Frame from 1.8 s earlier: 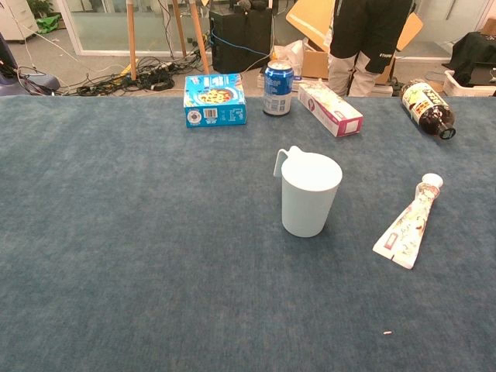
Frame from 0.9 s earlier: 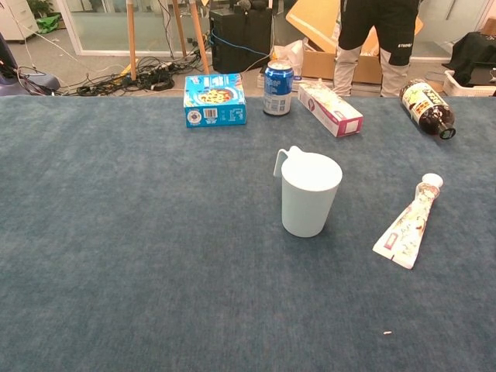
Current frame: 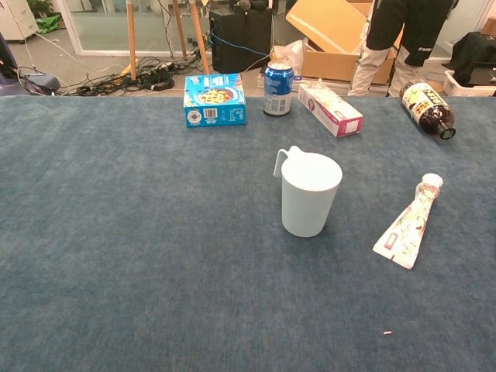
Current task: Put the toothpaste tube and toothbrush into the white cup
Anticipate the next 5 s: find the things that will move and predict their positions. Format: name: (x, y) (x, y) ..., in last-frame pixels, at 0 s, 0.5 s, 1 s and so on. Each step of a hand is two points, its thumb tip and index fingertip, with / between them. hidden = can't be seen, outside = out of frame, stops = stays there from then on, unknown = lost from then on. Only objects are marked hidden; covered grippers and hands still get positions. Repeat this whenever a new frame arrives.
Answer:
white cup: (308, 193) (308, 193) (308, 193) (308, 193) (308, 193) (307, 193) (311, 185) (327, 178) (347, 181) (373, 217) (386, 237)
robot hand: outside (456, 136)/(401, 75) (394, 163)/(345, 113) (360, 178)/(320, 140) (340, 191)/(309, 162) (330, 199)/(313, 181) (327, 196)/(323, 179) (345, 190)/(343, 171) (372, 193)/(367, 173) (405, 232)/(396, 211) (420, 253)/(407, 235)

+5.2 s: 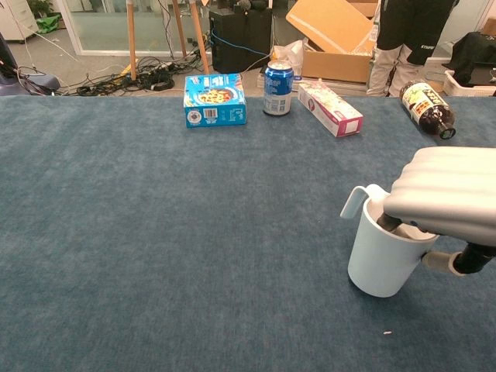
white cup: (390, 243) (395, 252) stops
robot hand: (425, 259)/(410, 241) (438, 266)/(412, 250) (449, 257)/(391, 224) (475, 187)/(418, 147) (490, 126)/(448, 91) (472, 135)/(440, 108) (454, 168)/(425, 142) (447, 188)/(418, 164) (437, 199)/(410, 178) (433, 204)/(412, 188) (433, 204)/(424, 190)

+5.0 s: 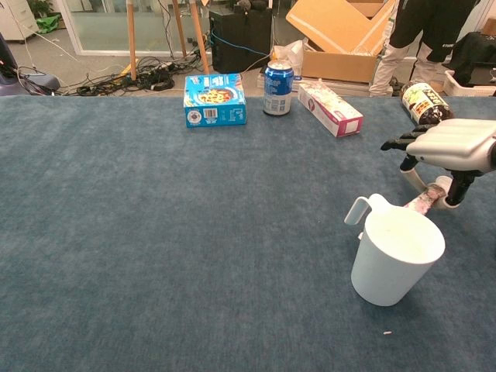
floral toothpaste tube: (405, 219) (405, 199) (416, 154) (431, 119) (444, 115) (448, 153) (446, 183) (427, 205) (417, 218) stops
robot hand: (433, 204)/(424, 190) (432, 182)/(425, 167) (435, 142)/(427, 124) (457, 100)/(446, 81) (486, 84)/(473, 65) (488, 127)/(473, 108) (476, 162)/(461, 145) (443, 198)/(428, 179) (429, 215)/(416, 196) (425, 222)/(412, 204) (427, 221)/(405, 205)

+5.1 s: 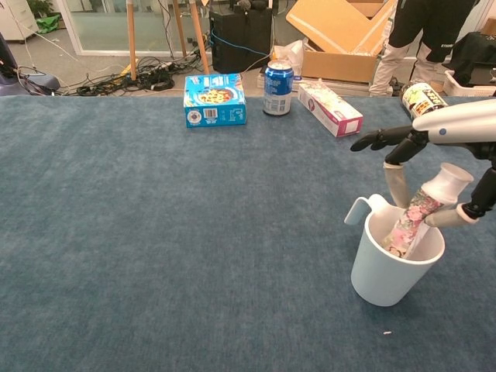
robot hand: (428, 221)/(404, 205) (438, 224)/(379, 189) (460, 212)/(368, 146) (494, 143)/(394, 76) (494, 81)/(459, 5) outside (494, 213)/(493, 149) (494, 224)/(485, 162) (494, 235)/(472, 175) (494, 239)/(460, 177) (492, 238)/(443, 173)

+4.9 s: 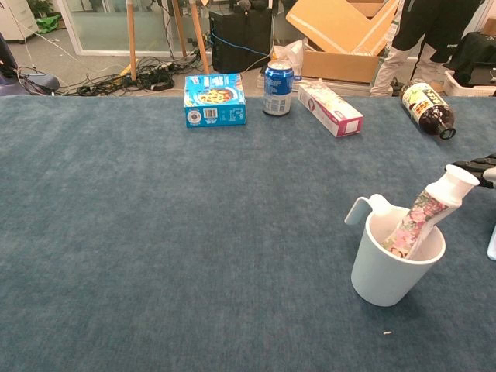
light blue toothbrush: (494, 243) (482, 227) (481, 223) (481, 223) (481, 223) (481, 223) (481, 223) (481, 223) (479, 224) (480, 208) (481, 184)
robot hand: (494, 239)/(448, 174) (476, 235)/(422, 170) (471, 226)/(422, 160) (484, 216)/(439, 159) (479, 223)/(456, 193) (479, 230)/(468, 207) (476, 231)/(468, 214) (473, 231)/(466, 218) (470, 231)/(465, 219) (471, 214)/(464, 201) (474, 188)/(466, 175)

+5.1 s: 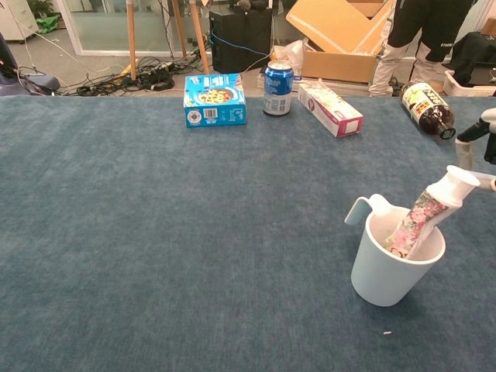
light blue toothbrush: (481, 179) (477, 110) (454, 89) (397, 86) (361, 105) (364, 135) (377, 163) (391, 187) (407, 201) (422, 209) (405, 213)
robot hand: (474, 182)/(467, 169) (473, 115)/(467, 99) (443, 80)/(435, 65) (395, 75)/(381, 58) (363, 94)/(344, 79) (368, 124)/(347, 111) (384, 152)/(359, 141) (401, 176)/(375, 165) (419, 195)/(393, 180) (438, 214)/(409, 194) (434, 202)/(390, 175)

